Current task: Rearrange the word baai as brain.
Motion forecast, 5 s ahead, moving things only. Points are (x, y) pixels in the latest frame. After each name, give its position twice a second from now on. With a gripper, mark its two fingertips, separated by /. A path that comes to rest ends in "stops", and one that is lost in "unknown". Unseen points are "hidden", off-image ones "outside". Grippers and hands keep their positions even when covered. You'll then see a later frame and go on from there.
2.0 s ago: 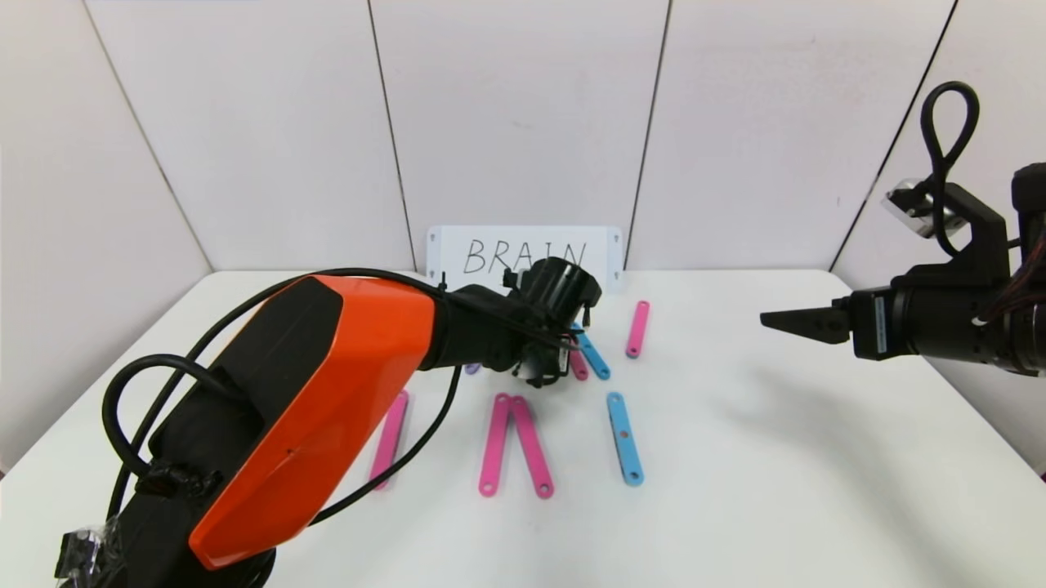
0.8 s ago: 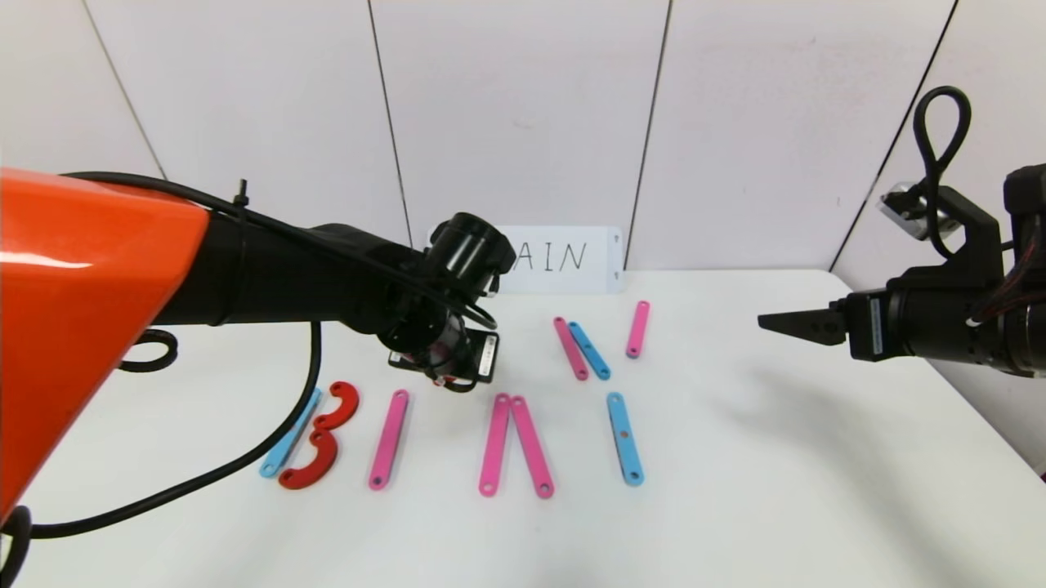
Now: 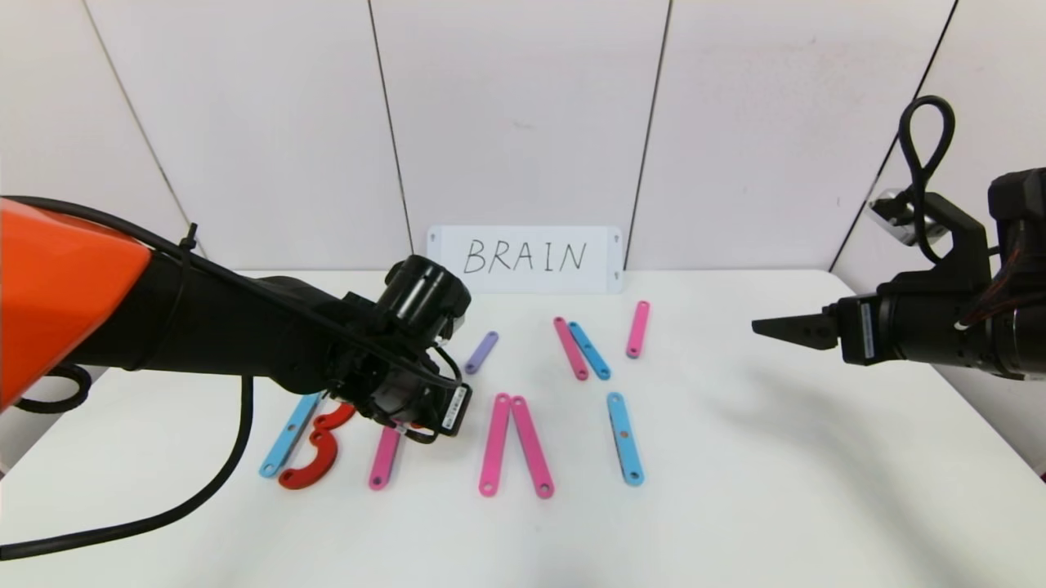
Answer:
robot's left gripper: (434, 406)/(440, 408) (430, 408)/(436, 410) (435, 404)/(441, 406) (422, 401)/(458, 415) (417, 382)/(483, 405) (406, 376)/(472, 401) (400, 380)/(465, 407) (384, 381)/(448, 410) (378, 377)/(442, 405) (408, 357)/(473, 378) (437, 341)/(498, 358)

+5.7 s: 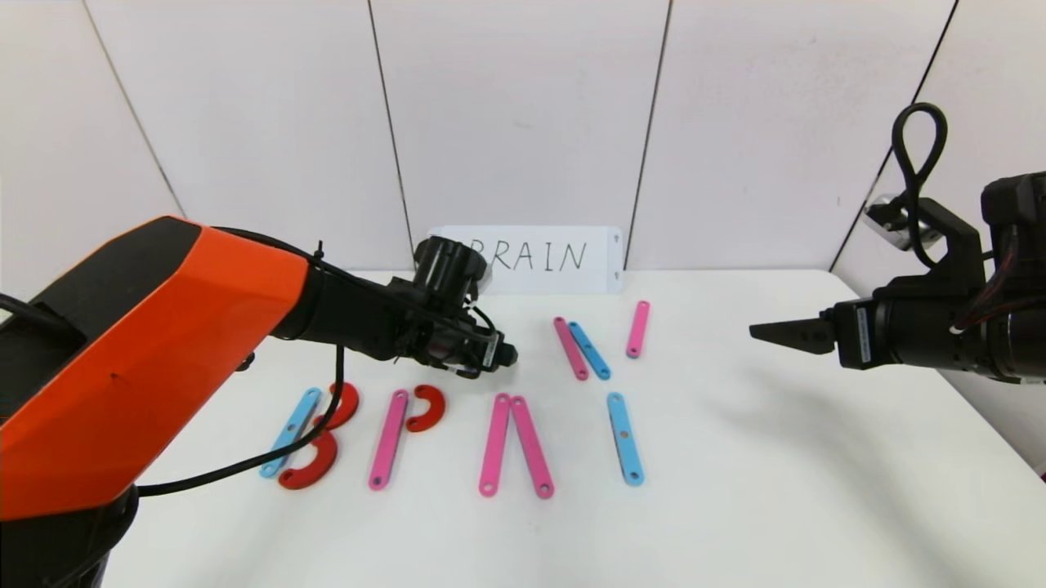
robot's left gripper: (453, 339)/(510, 355) (466, 347)/(497, 355) (478, 351)/(486, 353) (460, 338)/(469, 340) (429, 356)/(439, 357) (419, 407)/(431, 404) (405, 441)/(417, 438) (409, 457)/(421, 453) (411, 462)/(422, 459) (393, 470)/(437, 457) (378, 477)/(462, 453)

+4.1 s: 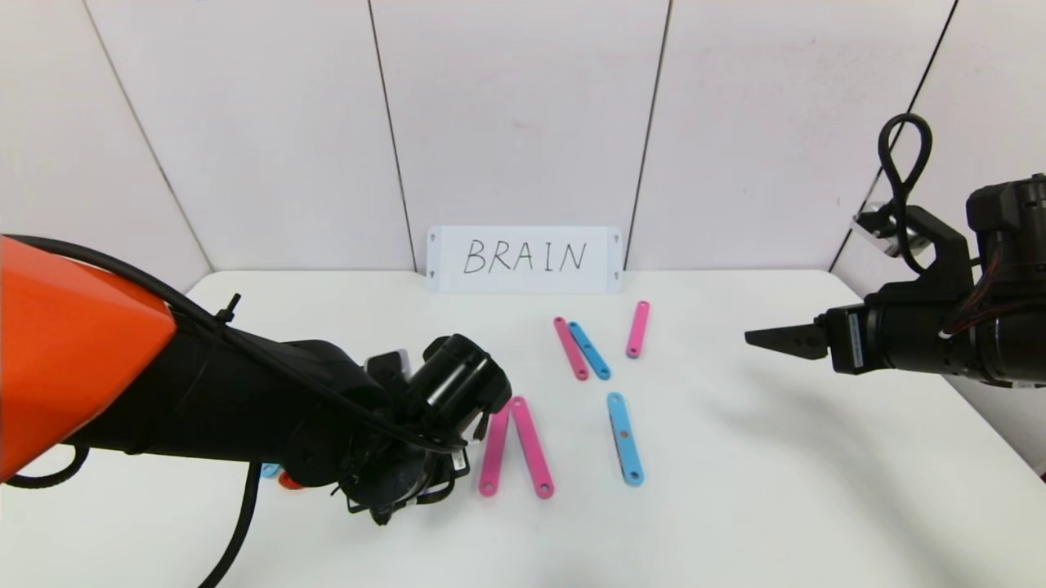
robot's left gripper: (409, 464)/(422, 460) (385, 473)/(446, 455) (380, 477)/(464, 453) (386, 488)/(472, 461) (383, 491)/(469, 465) (389, 493)/(474, 467) (400, 483)/(482, 455) (401, 467)/(483, 437) (367, 434)/(448, 412) (356, 434)/(432, 417) (358, 447)/(433, 431)

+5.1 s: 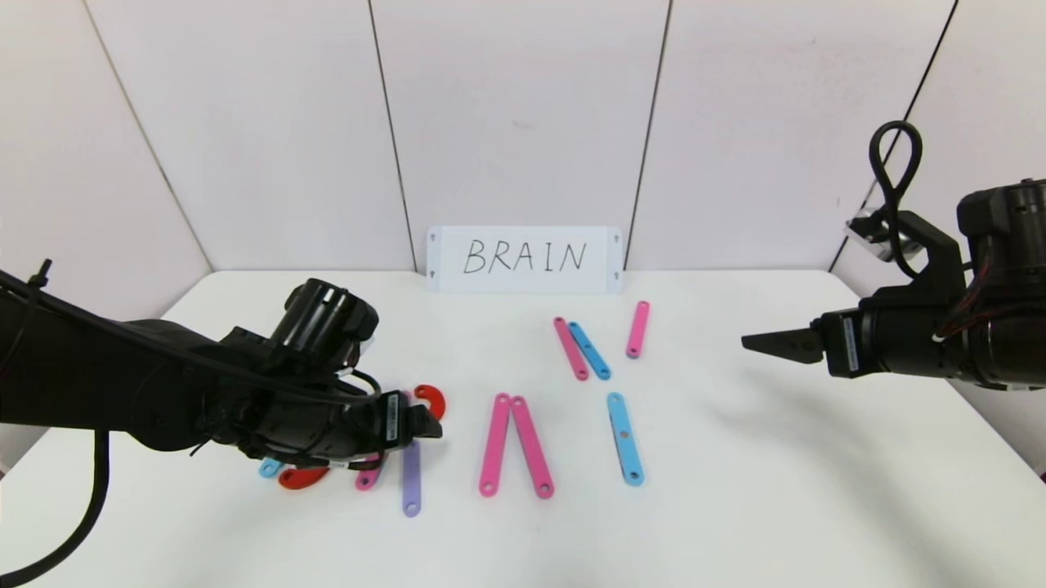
robot's left gripper: (357, 448)/(433, 432) (345, 436)/(420, 419) (313, 405)/(378, 386) (297, 392)/(361, 371) (297, 397)/(361, 376) stops
robot's right gripper: (755, 338)/(819, 328) (721, 327)/(785, 311) (642, 323)/(707, 304) (578, 341)/(642, 326) (555, 366)/(616, 353) (545, 377)/(604, 364) (540, 377)/(599, 366) (541, 371)/(599, 362) (543, 363)/(601, 353) (549, 363)/(595, 354) (568, 359)/(577, 358)

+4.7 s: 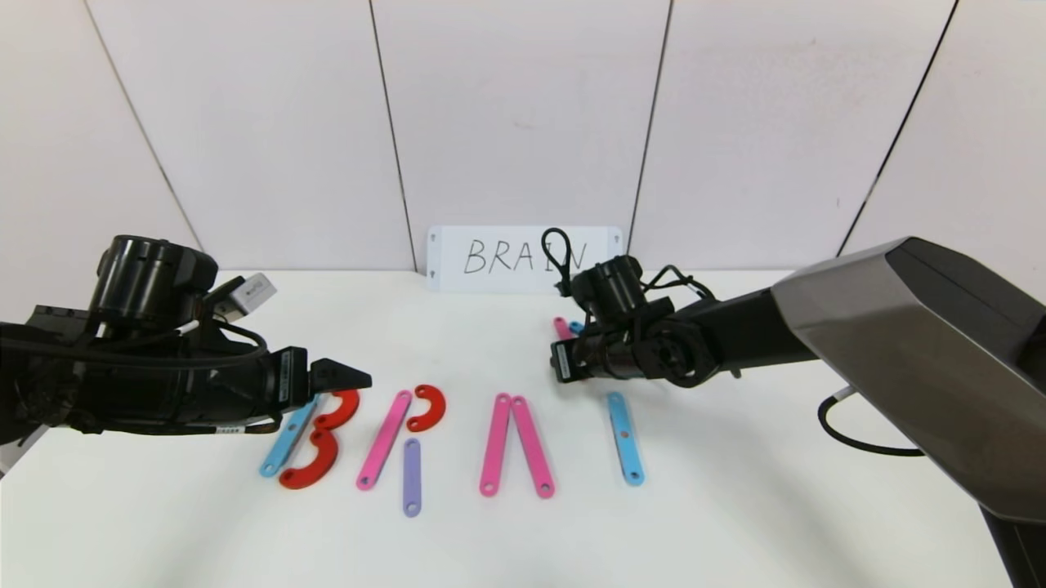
dark pink strip: (570, 348) (572, 337) (597, 331) (657, 359) (696, 401) (698, 416) (700, 431) stops
robot's right gripper: (560, 361)/(584, 356) (571, 356)/(579, 355) (602, 332)/(611, 331) (676, 369)/(688, 369) (707, 424)/(718, 425) (699, 436)/(710, 437) (693, 443)/(712, 444) (666, 438)/(738, 442) (657, 424)/(737, 433) (650, 417)/(726, 427) (652, 417)/(727, 428)

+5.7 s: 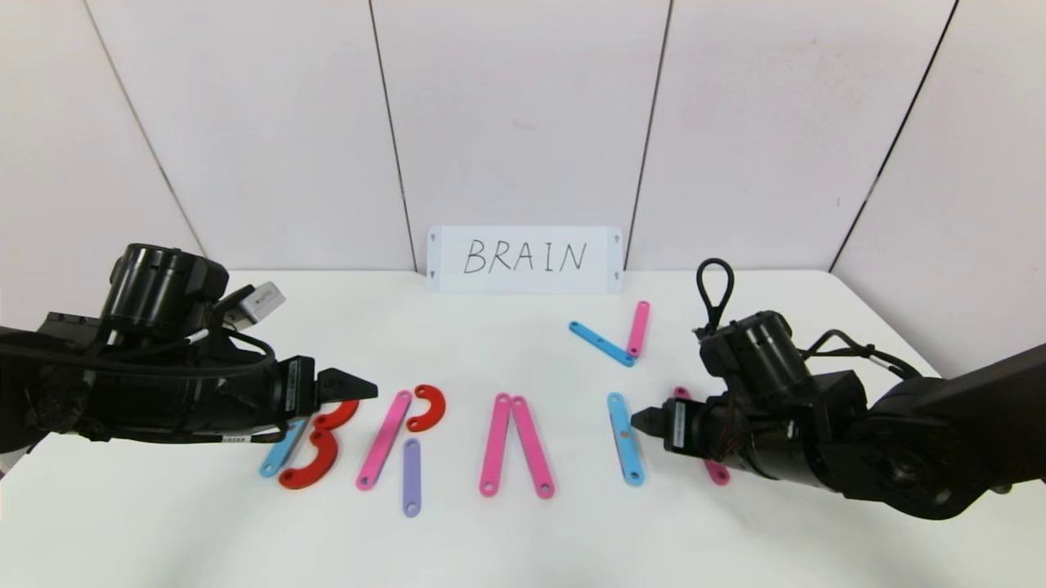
blue strip: (601, 343) (601, 343) (601, 343) (601, 343) (601, 343) (601, 343) (598, 344) (592, 345) (600, 336) (658, 357) (707, 386)
robot's right gripper: (643, 419)/(717, 433) (642, 410)/(716, 423) (617, 353)/(686, 347) (592, 333)/(651, 321) (577, 343)/(633, 329) (571, 354)/(624, 337) (585, 350)/(609, 342) (595, 348)/(602, 346) (609, 336)/(617, 334) (673, 361)/(681, 358) (722, 391)/(730, 388)

